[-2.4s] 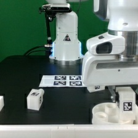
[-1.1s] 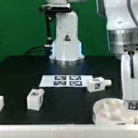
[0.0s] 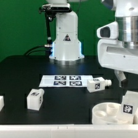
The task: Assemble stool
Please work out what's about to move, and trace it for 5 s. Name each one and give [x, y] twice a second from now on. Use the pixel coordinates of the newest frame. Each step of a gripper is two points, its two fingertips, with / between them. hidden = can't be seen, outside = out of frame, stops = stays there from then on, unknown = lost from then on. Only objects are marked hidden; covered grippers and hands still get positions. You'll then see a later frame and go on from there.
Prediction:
white stool leg: [129, 107] [129, 107] [129, 107] [129, 107] [129, 107] [127, 107] [126, 106] [119, 106] [109, 105] [106, 105] [104, 106]
gripper: [125, 88]/outside [120, 93]/outside [124, 95]/outside [127, 100]/[137, 89] [134, 106]/[130, 93] [131, 103]/[132, 97] [121, 101]/[131, 98] [116, 100]/[130, 100] [105, 98]/[119, 102] [100, 96]/[108, 103] [98, 94]/[102, 102]

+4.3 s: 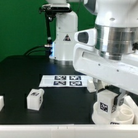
white stool leg: [107, 105] [105, 105] [102, 106] [100, 107] stops
gripper: [103, 97]/[115, 103] [98, 94]/[102, 102] [98, 88]/[104, 100] [99, 72]/[107, 83] [99, 71]/[109, 81] [95, 69]/[110, 77] [88, 73]/[100, 79] [82, 74]/[93, 80] [77, 73]/[88, 81] [89, 72]/[99, 81] [88, 78]/[97, 87]

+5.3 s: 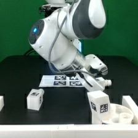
white stool leg: [98, 85] [98, 78] [101, 72] [105, 67] [112, 66] [118, 67] [112, 69] [119, 70] [134, 71] [134, 80] [128, 87]
gripper: [91, 80]/[99, 90] [93, 81]/[98, 86] [96, 67]/[103, 71] [97, 61]/[108, 65] [104, 63]/[116, 66] [113, 63]/[127, 65] [105, 65]/[120, 68] [108, 66]/[122, 68] [131, 66]/outside [132, 74]/outside [123, 79]/[136, 80]

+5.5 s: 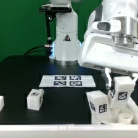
white stool leg: [99, 107] [99, 107] [99, 107] [102, 105] [104, 107] stops
white stool leg: [121, 94] [129, 94] [131, 98] [132, 102] stops
gripper: [114, 88]/[127, 90] [123, 88]/[136, 91] [125, 92]/[137, 94] [127, 96]/outside [126, 98]/outside [126, 83]/outside [120, 77]/outside [118, 78]/outside [120, 78]/outside [130, 82]/outside [131, 91]/[137, 85]

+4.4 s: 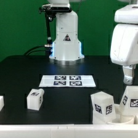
white stool leg: [103, 108] [103, 108] [104, 107] [105, 107] [103, 103] [99, 99] [96, 98] [97, 99] [100, 103] [101, 104] [101, 105]
white stool leg: [132, 102] [132, 102] [132, 102] [131, 101] [130, 101] [127, 101] [122, 101] [121, 102] [122, 103] [123, 104] [123, 104]
round white stool seat: [114, 117] [114, 117] [114, 117] [113, 117] [112, 114] [110, 112] [110, 111] [112, 113] [113, 115] [113, 116] [113, 116]
gripper: [131, 82]/outside [130, 88]/[136, 82] [135, 93]/[136, 86] [133, 91]/[137, 88] [128, 89]/outside [126, 88]/outside [119, 88]/[133, 92] [120, 88]/[129, 94] [125, 89]/[126, 95] [128, 88]/[125, 98] [125, 82]/outside

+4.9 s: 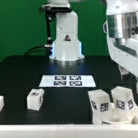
white stool leg: [101, 105] [101, 105] [101, 105] [101, 105] [101, 105] [101, 105] [100, 105] [98, 104] [97, 103] [99, 104] [99, 105]
white stool leg: [123, 104] [123, 104] [123, 104] [123, 104] [123, 104] [123, 104] [124, 104] [125, 104] [127, 105] [128, 106] [129, 107]
gripper: [127, 82]/outside [121, 83]/outside [118, 84]/outside [124, 87]/outside [121, 91]/[137, 85] [116, 101]/[133, 94] [119, 98]/[130, 96] [120, 96]/[135, 99] [122, 95]/[134, 100] [127, 97]/[132, 103] [122, 90]/outside

